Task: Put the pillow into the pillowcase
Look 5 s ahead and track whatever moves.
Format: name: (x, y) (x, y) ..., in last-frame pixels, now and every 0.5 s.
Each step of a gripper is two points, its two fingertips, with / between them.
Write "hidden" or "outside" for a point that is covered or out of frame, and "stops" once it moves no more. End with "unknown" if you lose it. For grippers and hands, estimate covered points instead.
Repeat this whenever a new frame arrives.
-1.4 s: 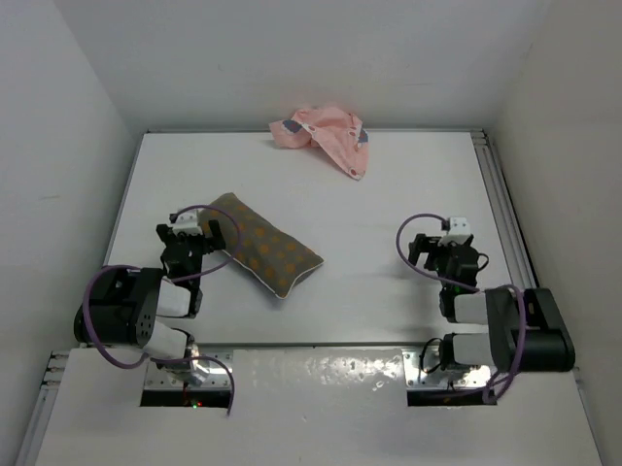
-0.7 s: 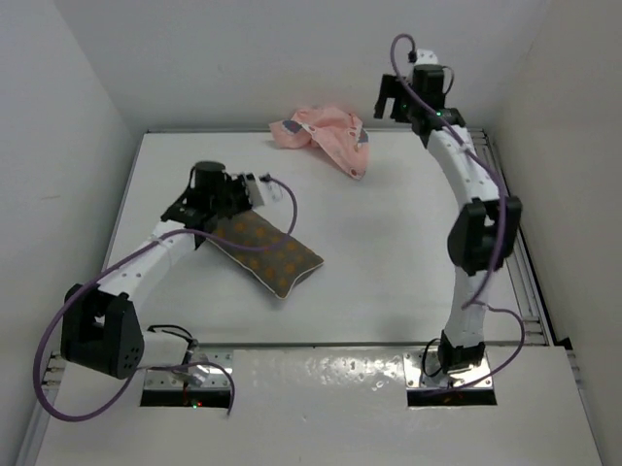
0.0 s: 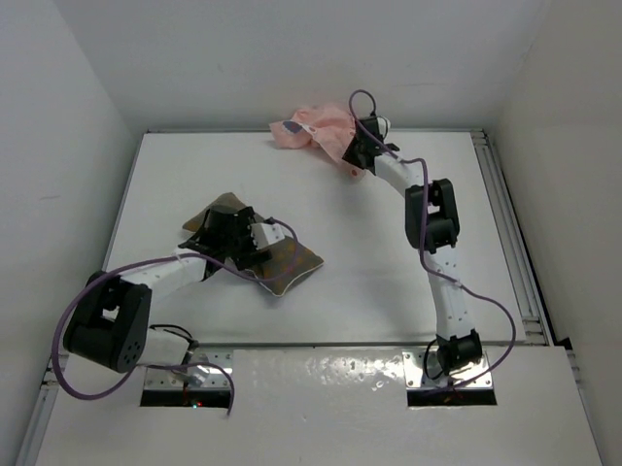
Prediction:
brown pillow with orange dots: (256, 243) (257, 238) (258, 233) (262, 229) (268, 228) (262, 223) (252, 219) stops
pink bunny-print pillowcase: (327, 136) (342, 164) (358, 193) (366, 206) (367, 205) (365, 205) (358, 203) (330, 188) (315, 237) (315, 254) (315, 254)
robot's left gripper: (245, 224)/(256, 254) (255, 220)/(257, 223) (257, 209)/(269, 228) (250, 214)/(265, 236) (240, 221)/(257, 241) (220, 218)/(241, 234) (187, 211)/(211, 220) (179, 194)/(206, 196) (204, 190)/(230, 199) (237, 213)/(257, 233) (237, 238)/(252, 261)
robot's right gripper: (348, 157)/(354, 160) (374, 180)/(375, 180) (403, 200)/(437, 208) (311, 216)/(339, 203) (325, 212)/(347, 213) (334, 212)/(358, 215) (356, 216)/(357, 216) (333, 115)/(334, 115) (410, 234)/(436, 255) (368, 170)/(395, 177) (321, 194)/(342, 196)

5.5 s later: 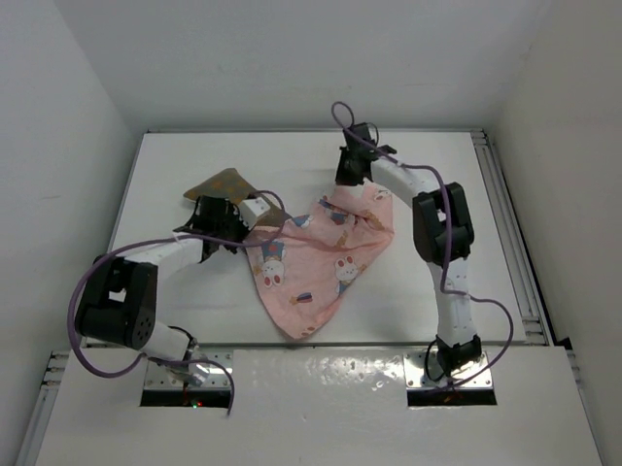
brown pillow with orange dots: (252, 219) (252, 219) (252, 219) (252, 219) (252, 219) (252, 219) (252, 219) (252, 219) (248, 215) (244, 209) (194, 172)
pink bunny-print pillowcase: (316, 253) (311, 246) (309, 237) (316, 159) (323, 140) (317, 177) (309, 186) (311, 194) (313, 202) (311, 202) (293, 198)
robot's left gripper: (244, 235)/(245, 236) (239, 183)/(241, 185) (240, 204)/(241, 206) (228, 161)/(230, 163) (224, 83)/(226, 84) (243, 243)/(243, 246) (226, 203)/(245, 233) (192, 215)/(222, 207) (202, 210)/(226, 201) (213, 195)/(215, 194) (172, 139)/(176, 139)
robot's right gripper: (338, 182)/(339, 182) (333, 112)/(355, 115) (333, 202)/(342, 201) (369, 156)/(369, 156) (456, 93)/(457, 93) (430, 229)/(453, 249) (393, 186)/(417, 203) (399, 231)/(400, 232) (388, 256)/(412, 262) (380, 209)/(410, 218) (384, 204)/(386, 204)

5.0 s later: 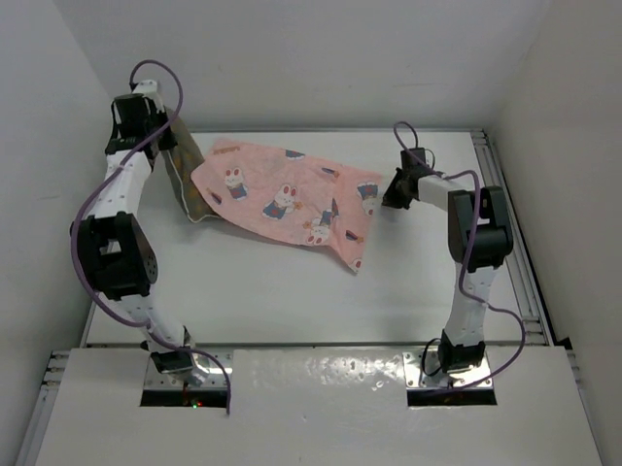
brown pillow with orange dots: (190, 169) (185, 113) (323, 141) (373, 189) (396, 200) (404, 213) (404, 210) (419, 204) (440, 220) (448, 237) (422, 254)
pink bunny-print pillowcase: (292, 198) (293, 200) (290, 201) (280, 206) (316, 225) (319, 230) (319, 230) (320, 230) (320, 230) (312, 227) (294, 224)
robot's left gripper: (171, 136)/(174, 135) (185, 76)/(189, 78) (349, 102)/(351, 105) (376, 173)/(378, 175) (411, 180)/(412, 184) (357, 126)/(370, 141) (268, 190)/(291, 210) (253, 210)/(254, 211) (236, 185)/(250, 199) (252, 212)/(255, 215) (231, 170)/(246, 187)
robot's right gripper: (384, 204)/(384, 205) (369, 213)/(386, 222) (407, 168)/(439, 180) (451, 192)/(484, 214) (446, 173)/(484, 189) (430, 183)/(453, 188) (372, 213)/(402, 207) (401, 203)/(403, 203) (439, 211)/(441, 211) (449, 225)/(452, 226) (402, 248)/(404, 248)

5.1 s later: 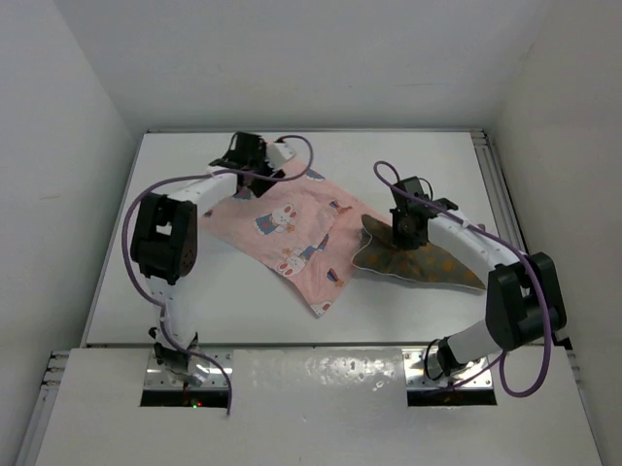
brown pillow with orange dots: (418, 257) (413, 255) (413, 256) (409, 256) (383, 254) (368, 250) (373, 232) (369, 230) (365, 236) (361, 237) (343, 253)
pink bunny-print pillowcase: (292, 223) (279, 218) (278, 217) (283, 207) (281, 211) (278, 209) (283, 211) (287, 213) (286, 215) (286, 215) (284, 220)
robot's left gripper: (251, 168)/(264, 186) (317, 207)/(329, 231) (312, 225)/(316, 233) (322, 201)/(323, 202) (319, 208)/(320, 209) (322, 218)/(323, 219) (320, 214)/(321, 216) (328, 215)/(328, 216) (330, 210)/(331, 211) (332, 208)/(333, 210) (334, 207)/(335, 208)
robot's right gripper: (399, 247)/(401, 247) (392, 246)/(394, 246) (389, 249)/(391, 249) (386, 245)/(387, 245) (357, 242)/(359, 241) (342, 229)/(344, 229) (355, 207)/(357, 207) (346, 208)/(347, 209) (364, 211)/(394, 220) (393, 235)/(395, 235) (362, 248)/(385, 247)

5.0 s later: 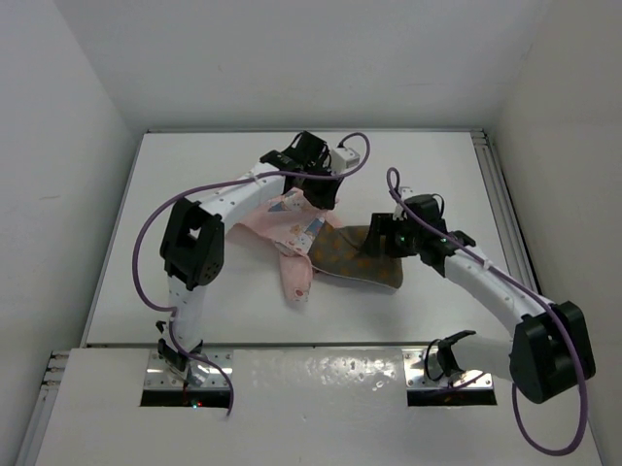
brown pillow with orange dots: (343, 252) (345, 255) (345, 255) (336, 258) (330, 225) (329, 233) (327, 249) (327, 252) (339, 233) (342, 234) (344, 248)
pink bunny-print pillowcase: (285, 219) (276, 227) (269, 220) (263, 217) (270, 216) (269, 216) (266, 215) (267, 214) (282, 214) (290, 223) (273, 242)
robot's left gripper: (334, 207)/(335, 208) (313, 214)/(325, 233) (286, 259)/(301, 280) (292, 263)/(293, 265) (313, 249)/(313, 251) (320, 222)/(326, 244) (299, 205)/(314, 227) (304, 225)/(305, 227) (327, 202)/(328, 204) (340, 214)/(340, 215) (327, 227)/(328, 228)
robot's right gripper: (362, 248)/(385, 247) (350, 236)/(377, 220) (331, 254)/(354, 236) (324, 249)/(326, 249) (324, 206)/(325, 207) (321, 210)/(323, 210) (314, 239)/(316, 239) (314, 238)/(316, 238) (325, 208)/(326, 208) (341, 208)/(343, 208) (351, 222)/(379, 232)

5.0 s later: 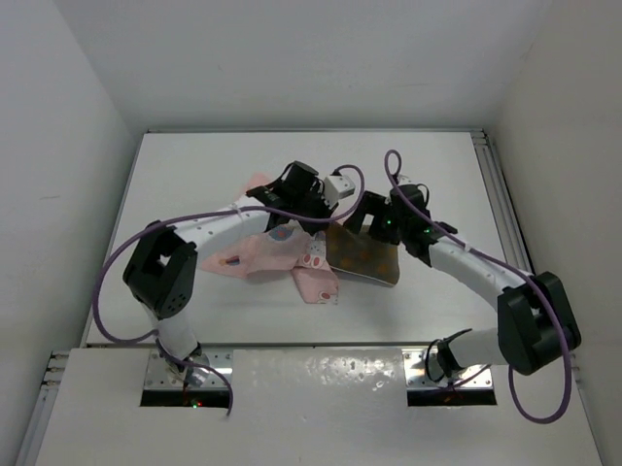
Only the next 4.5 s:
brown pillow with orange dots: (344, 248) (343, 246) (341, 229) (362, 194) (359, 195) (348, 246) (353, 252) (343, 254) (336, 255) (335, 260)
pink bunny-print pillowcase: (273, 242) (278, 239) (290, 226) (312, 205) (311, 203) (302, 226) (300, 222) (297, 215) (298, 220) (292, 219)
robot's left gripper: (328, 226)/(329, 227) (328, 229)/(329, 231) (349, 217)/(350, 218) (370, 184)/(370, 186) (375, 181)/(376, 183) (334, 210)/(340, 226) (351, 191)/(359, 211) (349, 224)/(350, 226) (348, 202)/(349, 203) (343, 220)/(344, 222)
robot's right gripper: (346, 223)/(373, 231) (366, 246)/(392, 260) (359, 233)/(364, 235) (387, 176)/(393, 177) (377, 187)/(382, 188) (363, 248)/(393, 254) (381, 224)/(404, 234) (367, 247)/(368, 248) (355, 250)/(356, 250) (338, 245)/(360, 245)

